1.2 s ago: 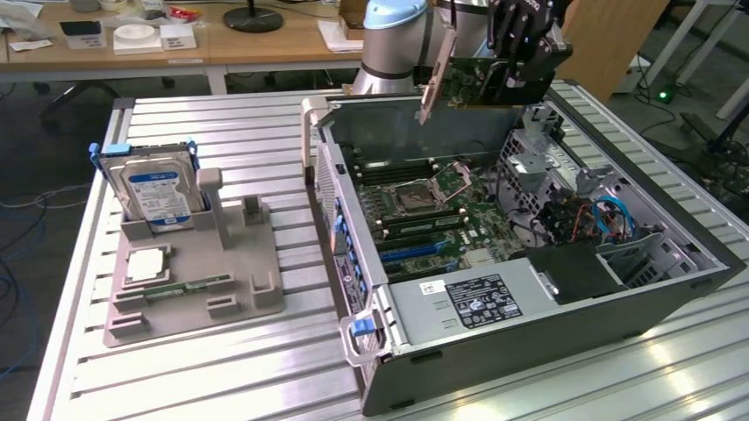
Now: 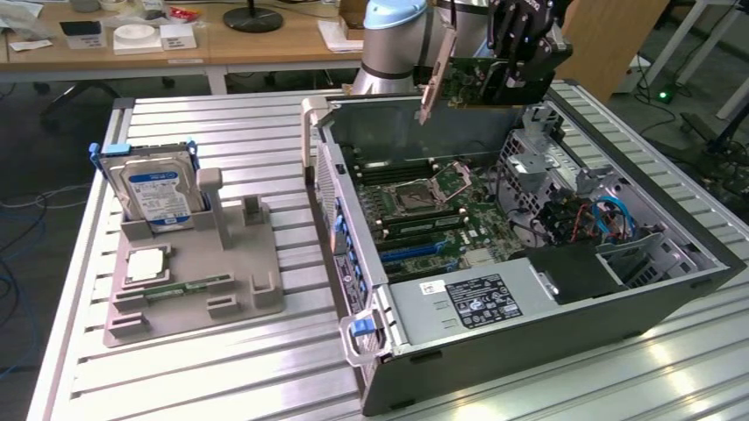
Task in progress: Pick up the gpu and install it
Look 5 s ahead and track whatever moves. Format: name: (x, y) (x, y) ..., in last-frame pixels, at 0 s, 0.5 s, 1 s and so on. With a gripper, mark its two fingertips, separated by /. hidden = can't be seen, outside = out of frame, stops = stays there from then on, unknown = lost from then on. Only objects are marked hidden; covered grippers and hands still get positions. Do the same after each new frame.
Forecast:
graphics card: (490, 81) (491, 82) (491, 84) (491, 86) (491, 87) (493, 90) (493, 93) (492, 96) (488, 98) (484, 100) (481, 103)
gripper: (494, 92)/(501, 101) (493, 92)/(500, 101) (493, 92)/(499, 101) (494, 94)/(501, 102) (497, 96)/(504, 105) (497, 99)/(504, 108) (498, 104)/(505, 112) (496, 106)/(503, 115) (492, 109)/(498, 118) (487, 111)/(493, 120) (486, 113)/(492, 122)

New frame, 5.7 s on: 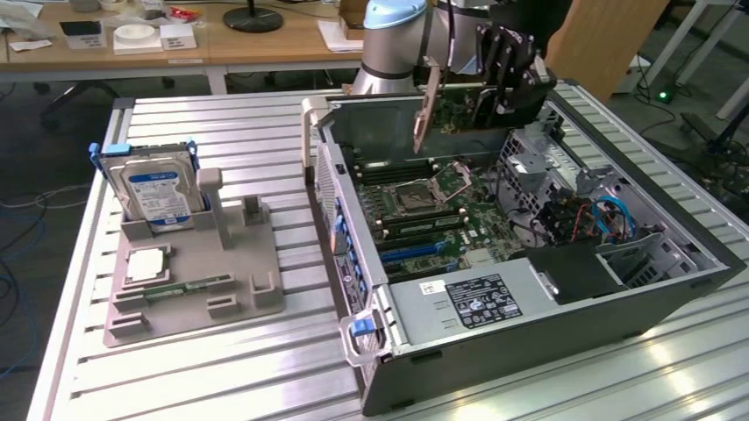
graphics card: (482, 106) (482, 108) (481, 110) (479, 112) (475, 115) (472, 117) (470, 120) (467, 122) (462, 124) (457, 125) (452, 126)
gripper: (487, 116)/(493, 125) (486, 117)/(493, 126) (485, 119)/(492, 129) (483, 122)/(489, 131) (480, 124)/(487, 133) (479, 127)/(485, 136) (477, 129)/(483, 138) (475, 131)/(481, 140) (469, 132)/(475, 141) (464, 133)/(469, 142) (459, 134)/(465, 143)

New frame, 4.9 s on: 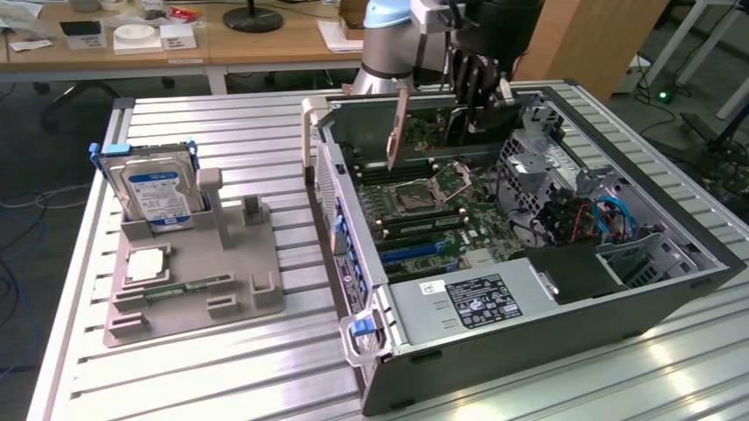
graphics card: (453, 125) (449, 128) (447, 129) (447, 129) (447, 129) (447, 131) (447, 135) (447, 138) (447, 140) (446, 144) (445, 150)
gripper: (460, 134)/(466, 143) (456, 135)/(462, 144) (454, 135)/(460, 145) (454, 135)/(460, 145) (454, 135)/(460, 145) (455, 138)/(460, 147) (455, 141)/(460, 151) (454, 144)/(460, 154) (455, 146)/(460, 156) (455, 150)/(460, 160) (453, 154)/(459, 164)

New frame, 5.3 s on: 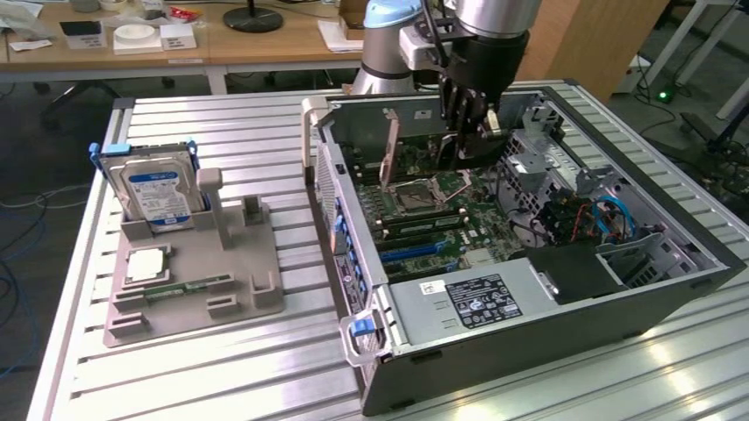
graphics card: (444, 153) (439, 158) (436, 164) (435, 171) (433, 177) (431, 184) (431, 189) (430, 195) (429, 201) (429, 205) (427, 208)
gripper: (452, 157)/(457, 167) (447, 163)/(452, 173) (442, 169)/(448, 178) (443, 177)/(448, 187) (442, 184)/(447, 193) (439, 190)/(443, 199) (440, 195)/(444, 205) (438, 200)/(443, 210) (437, 207)/(441, 217) (435, 211)/(440, 221) (434, 214)/(438, 224)

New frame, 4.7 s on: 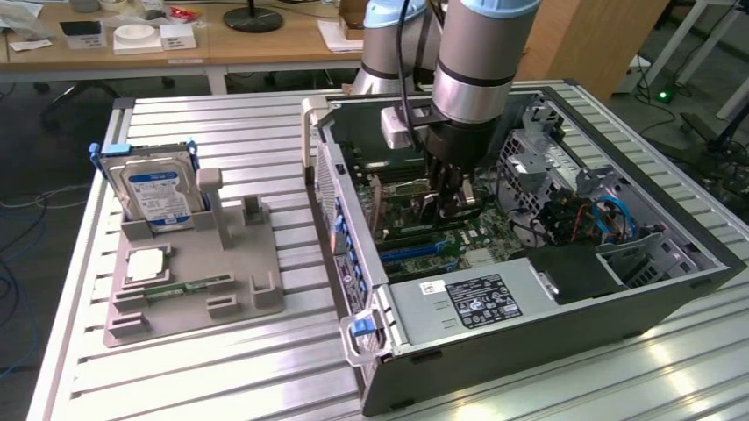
graphics card: (428, 207) (427, 209) (425, 212) (424, 217) (423, 221) (422, 226) (418, 229) (416, 231) stops
gripper: (435, 212)/(440, 223) (433, 214)/(437, 225) (434, 219)/(439, 229) (434, 222)/(439, 233) (432, 226)/(437, 237) (429, 231)/(434, 241) (426, 234)/(430, 244) (424, 235)/(428, 245) stops

